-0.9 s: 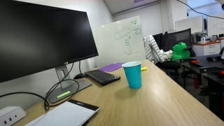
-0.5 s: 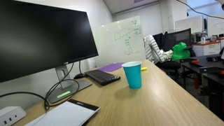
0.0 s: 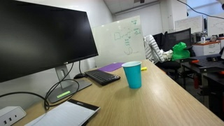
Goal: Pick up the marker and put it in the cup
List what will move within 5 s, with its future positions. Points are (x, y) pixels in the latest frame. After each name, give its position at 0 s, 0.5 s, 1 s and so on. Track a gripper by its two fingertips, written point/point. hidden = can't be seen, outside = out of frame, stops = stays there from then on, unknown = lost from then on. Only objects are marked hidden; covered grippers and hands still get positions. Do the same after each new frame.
yellow marker: (139, 70) (139, 70) (139, 70) (139, 70) (139, 70) (139, 70) (139, 70) (139, 69) (143, 66) (144, 58) (141, 50)
gripper: (141, 3)/outside (135, 36)/(135, 37) (133, 43)/(134, 45) (135, 50)/(136, 52) (135, 61)/(138, 64) (135, 66)/(138, 69) (136, 68)/(139, 71) (139, 69)/(141, 71) (145, 67)/(146, 68) (146, 59)/(146, 59) (145, 51)/(144, 50)

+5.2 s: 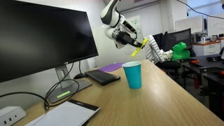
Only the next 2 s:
yellow marker: (140, 48) (136, 51) (135, 59) (134, 69) (133, 76)
gripper: (143, 48)/(141, 47) (139, 50)/(136, 49) (138, 55)/(135, 55) (138, 53)/(128, 52) (137, 50)/(124, 50)

